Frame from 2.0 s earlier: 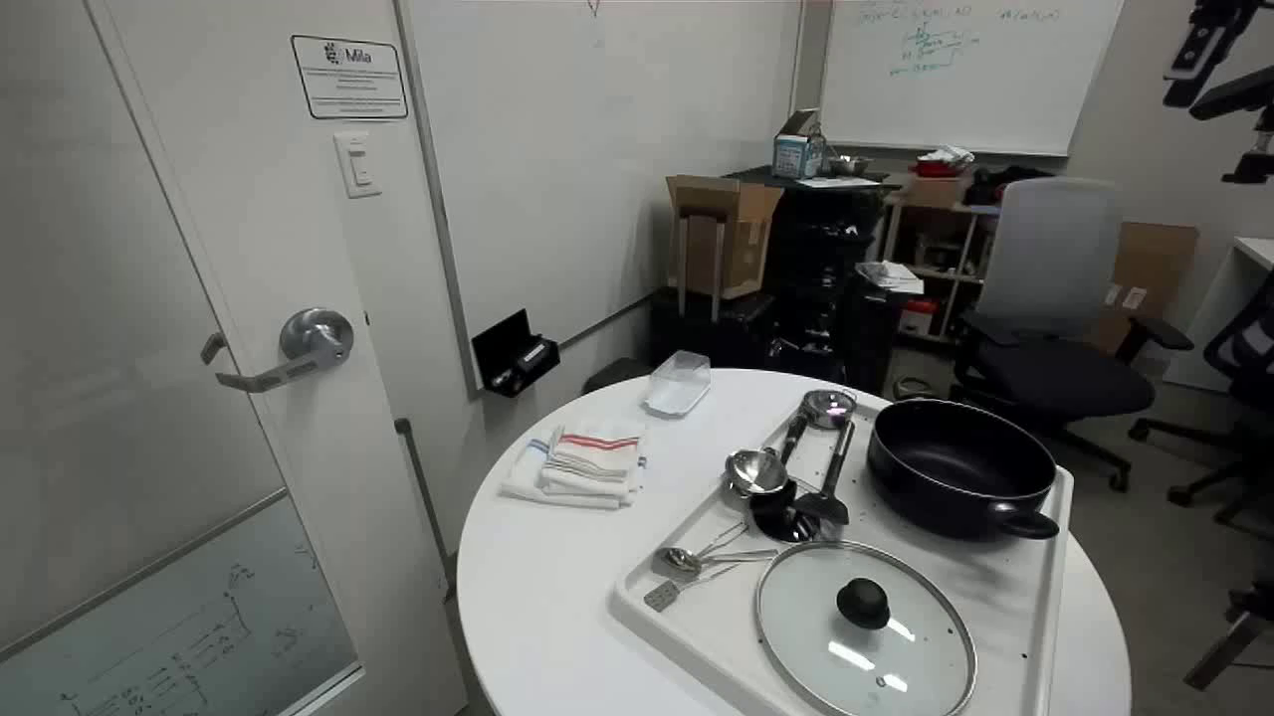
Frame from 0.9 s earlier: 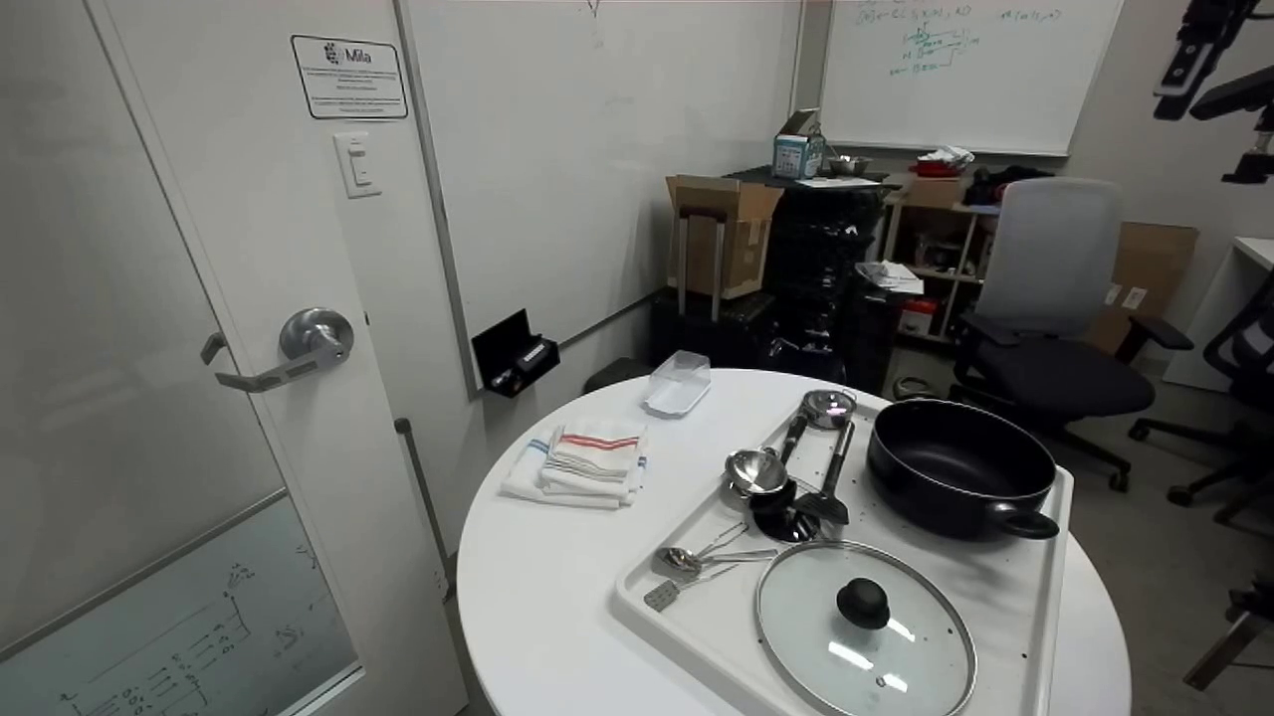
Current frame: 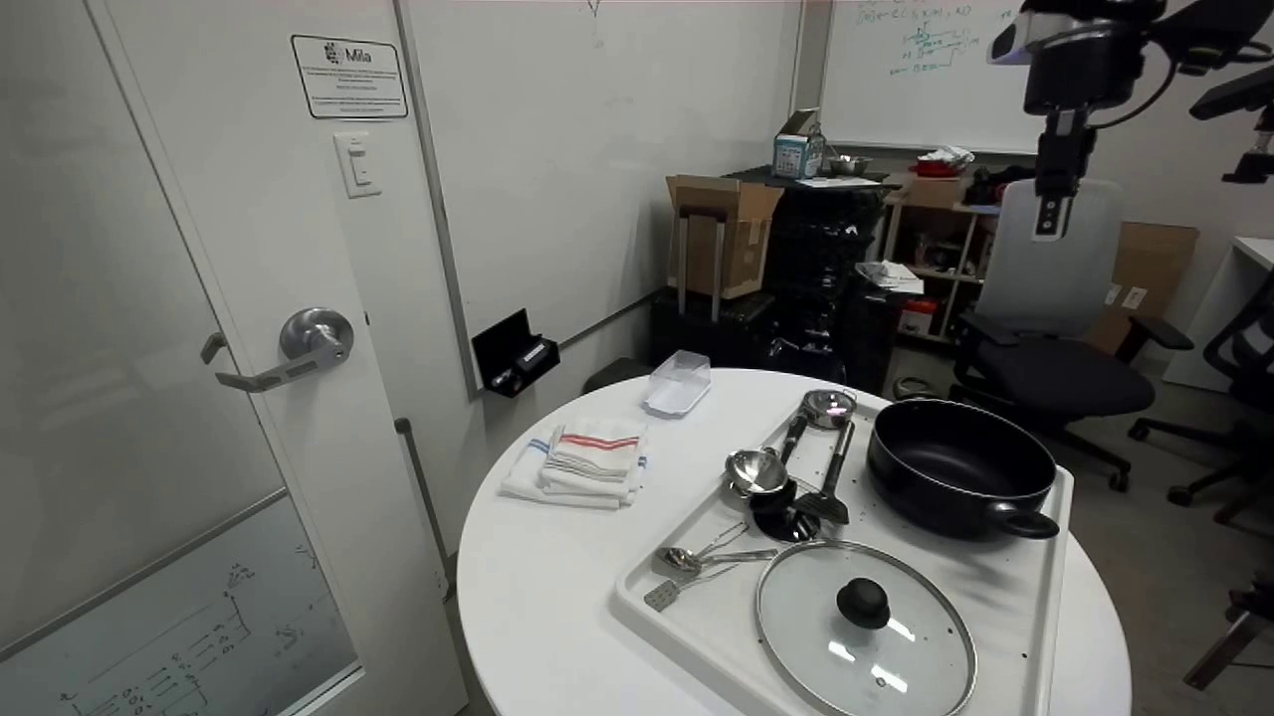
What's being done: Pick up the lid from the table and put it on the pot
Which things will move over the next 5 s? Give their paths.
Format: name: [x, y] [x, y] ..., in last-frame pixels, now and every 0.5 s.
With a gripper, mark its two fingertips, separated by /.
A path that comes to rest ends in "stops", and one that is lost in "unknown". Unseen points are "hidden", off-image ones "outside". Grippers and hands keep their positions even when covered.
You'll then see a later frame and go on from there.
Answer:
gripper: [1052, 236]/[1045, 241] [984, 295]/[971, 319] [932, 368]/[918, 403] [913, 427]/[904, 470] [902, 431]/[893, 475] [893, 454]/[884, 501] [885, 498]/[877, 550] [906, 532]/[899, 592] [906, 543]/[897, 603] [887, 564]/[876, 622] [875, 567]/[863, 621]

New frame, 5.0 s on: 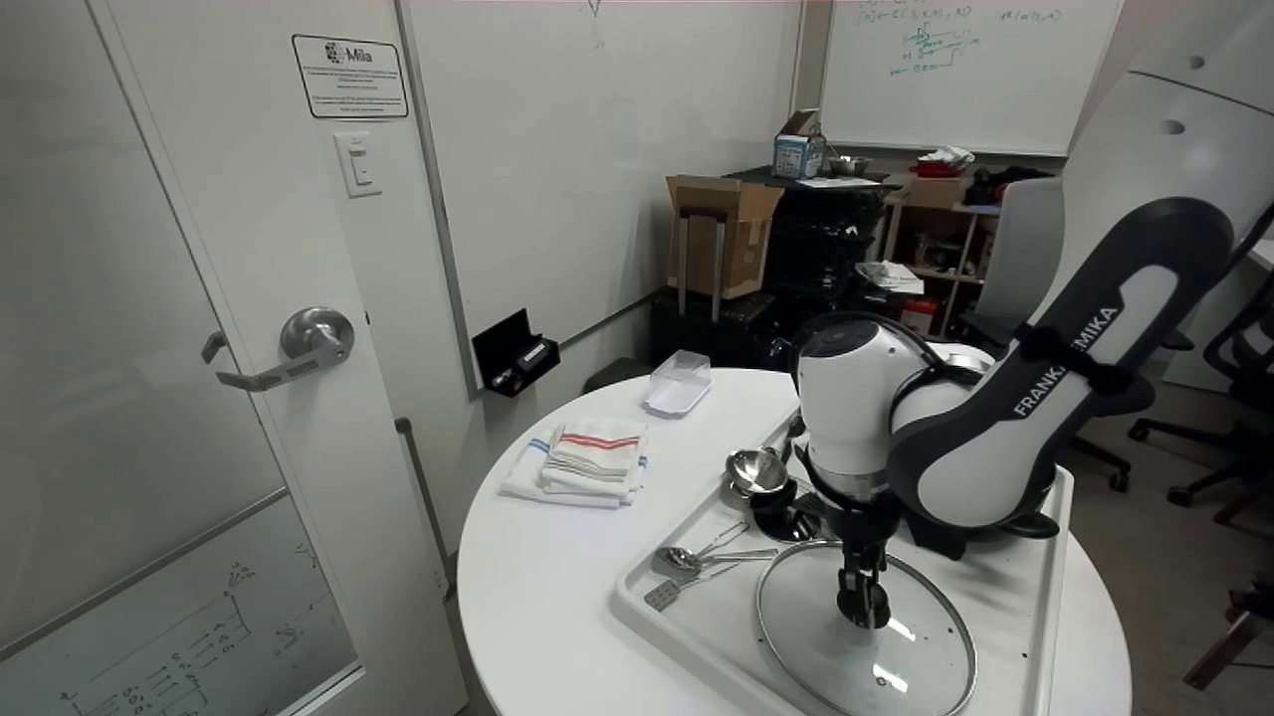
glass lid with black knob: [864, 626] [862, 625] [852, 632] [848, 638] [868, 621] [894, 574] [914, 526] [933, 504] [958, 488] [977, 477] [989, 465]
gripper: [875, 567]/[863, 621] [867, 582]/[860, 613] [855, 587]/[848, 620] [849, 596]/[845, 632] [872, 580]/[867, 616] [903, 530]/[894, 560] [923, 487]/[911, 511] [942, 471]/[927, 490] [967, 459]/[947, 472] [994, 455]/[971, 464] [1009, 439]/[986, 445]

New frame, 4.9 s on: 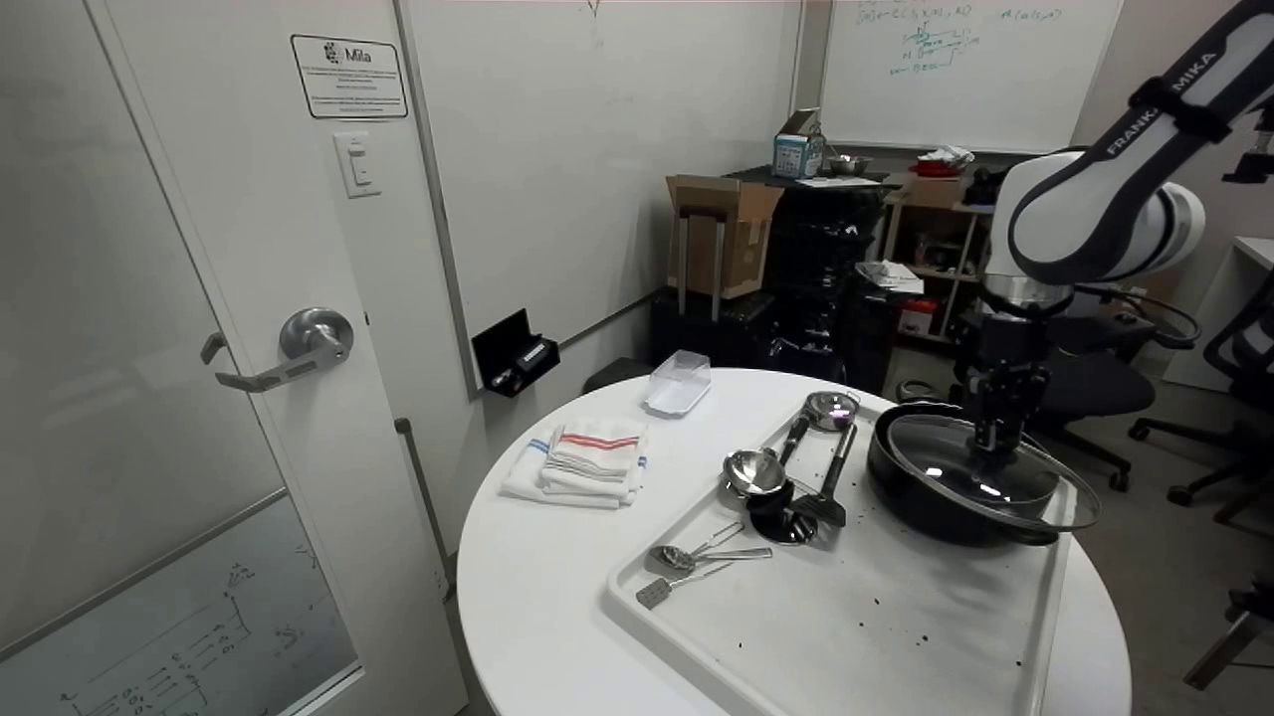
glass lid with black knob: [991, 469] [984, 453] [979, 452] [982, 448] [988, 447] [982, 447] [972, 446] [968, 445] [959, 444] [954, 443] [949, 445]
gripper: [1008, 445]/[985, 451] [1000, 429]/[977, 434] [992, 429]/[968, 435] [998, 423]/[970, 430] [1003, 422]/[974, 430] [997, 425]/[968, 433] [988, 424]/[959, 431] [985, 423]/[956, 431] [975, 422]/[946, 429] stops

